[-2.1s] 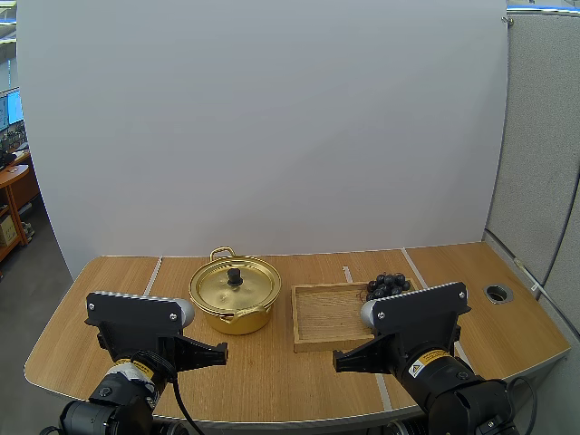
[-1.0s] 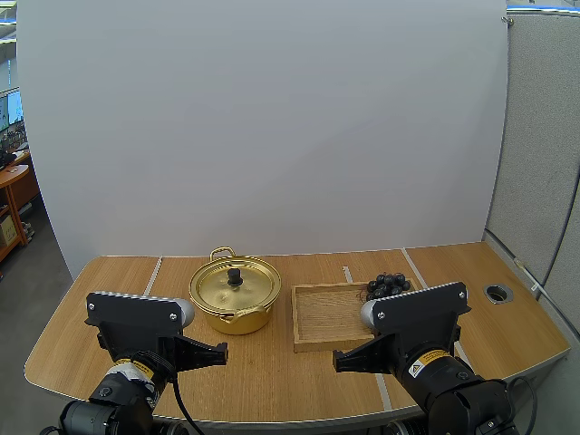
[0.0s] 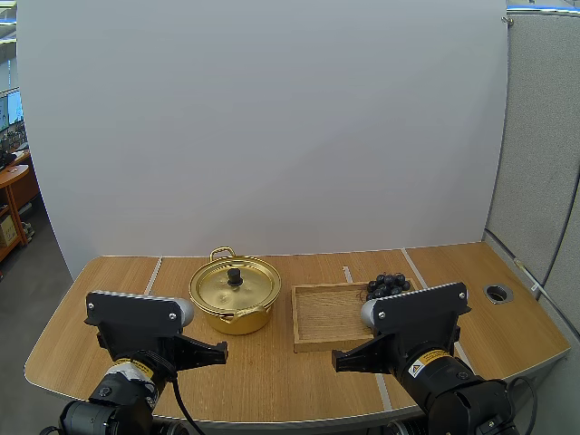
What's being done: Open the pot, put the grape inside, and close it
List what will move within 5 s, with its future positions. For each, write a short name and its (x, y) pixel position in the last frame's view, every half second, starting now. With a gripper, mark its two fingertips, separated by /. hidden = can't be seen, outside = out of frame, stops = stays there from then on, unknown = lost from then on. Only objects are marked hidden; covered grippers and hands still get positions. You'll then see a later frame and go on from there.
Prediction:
left gripper: (167, 331)/(163, 331) (153, 277)/(150, 277) (135, 183)/(130, 183) (121, 152)/(116, 151) (138, 122)/(132, 121) (189, 193)/(184, 191) (208, 204)/(191, 195) (229, 220)/(209, 208) (249, 237)/(226, 221) (258, 255)/(234, 237) (251, 275)/(227, 258)
right gripper: (386, 334)/(390, 334) (388, 309)/(391, 309) (393, 253)/(398, 252) (411, 209)/(416, 209) (413, 203)/(419, 204) (391, 240)/(397, 241) (383, 241)/(404, 244) (377, 240)/(411, 244) (372, 240)/(418, 244) stops

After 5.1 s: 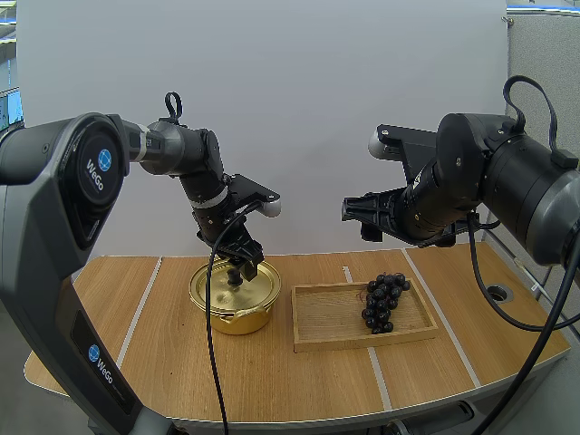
gold pot lid with black knob: (235, 285) (235, 285) (235, 285) (236, 282) (227, 215) (212, 93) hidden hidden hidden hidden hidden
left gripper: (249, 279)/(226, 262) (249, 289)/(227, 272) (248, 293)/(229, 276) (243, 284)/(231, 273) (230, 214)/(222, 206) (214, 91)/(206, 83) outside outside outside outside outside
right gripper: (368, 239)/(422, 245) (368, 239)/(422, 245) (368, 239)/(422, 245) (368, 239)/(422, 245) (368, 239)/(422, 245) (368, 239)/(422, 245) (368, 239)/(422, 245) (368, 240)/(421, 246) (366, 252)/(415, 255) (365, 257)/(412, 260) (361, 259)/(407, 269)

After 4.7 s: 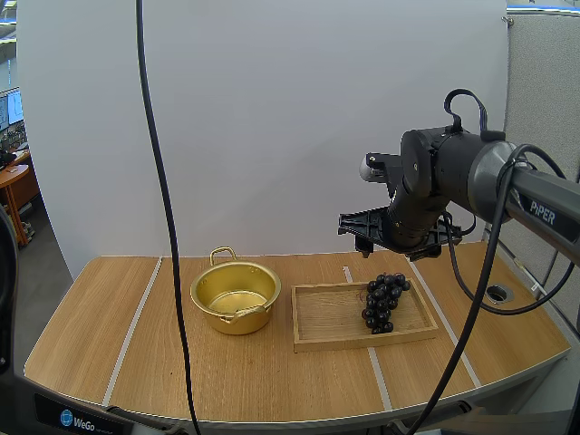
bunch of dark grapes: (384, 302) (384, 302) (384, 302) (384, 302) (384, 302) (384, 302) (382, 302) (380, 292) (380, 251) (349, 221) (295, 208)
right gripper: (364, 256)/(411, 260) (359, 260)/(403, 275) (362, 272)/(404, 284) (363, 280)/(403, 291) (364, 283)/(401, 296) (366, 292)/(398, 303) (369, 303)/(391, 310) (370, 295)/(387, 301) (372, 251)/(388, 257) (341, 221)/(358, 225) (286, 211)/(303, 211)

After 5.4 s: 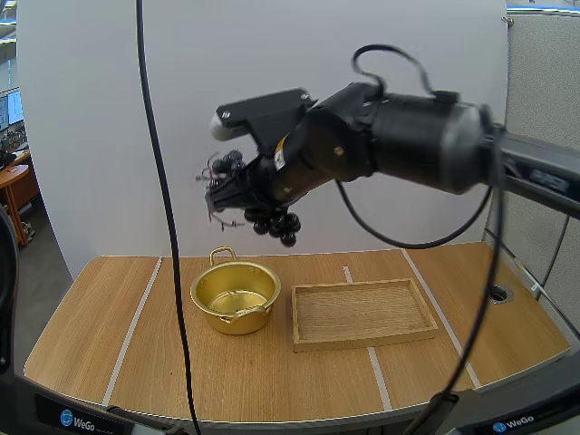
bunch of dark grapes: (252, 198) (231, 229) (230, 243) (235, 269) (235, 285) (235, 292) (235, 295) (238, 295) (241, 296) stops
right gripper: (242, 203)/(259, 199) (223, 234)/(240, 229) (224, 250)/(239, 244) (228, 275)/(243, 270) (227, 291)/(243, 285) (225, 296)/(244, 290) (223, 299)/(248, 289) (224, 296)/(255, 283) (227, 285)/(260, 271) (230, 279)/(262, 266) (229, 277)/(260, 276)

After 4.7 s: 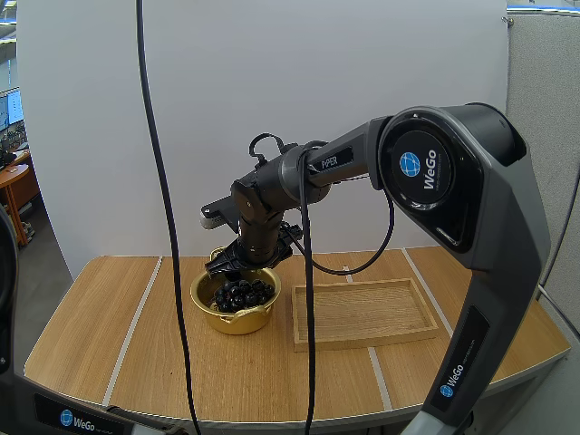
right gripper: (231, 280)/(263, 266) (227, 275)/(257, 283) (229, 264)/(258, 276) (229, 281)/(257, 292) (226, 286)/(254, 297) (222, 275)/(249, 285) (220, 236)/(247, 250) (250, 199)/(276, 220) (329, 194)/(356, 215) (379, 216)/(399, 236) (398, 229)/(413, 239)

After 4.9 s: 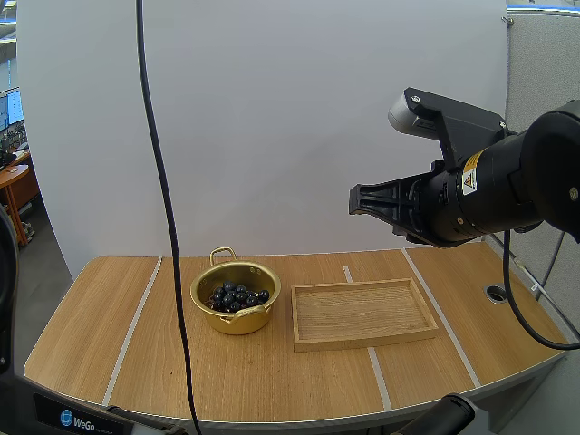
gold pot lid with black knob: hidden hidden (188, 15) (211, 91) (232, 186) (238, 228) (243, 269) (246, 273) stops
left gripper: outside outside outside (216, 89)/(207, 81) (237, 185)/(228, 177) (242, 227)/(234, 219) (247, 268)/(239, 260) (249, 274)/(241, 266) (251, 276)/(242, 268) (256, 282)/(238, 266) (257, 244)/(235, 227)
right gripper: (396, 228)/(412, 239) (406, 230)/(417, 237) (411, 231)/(420, 236) stops

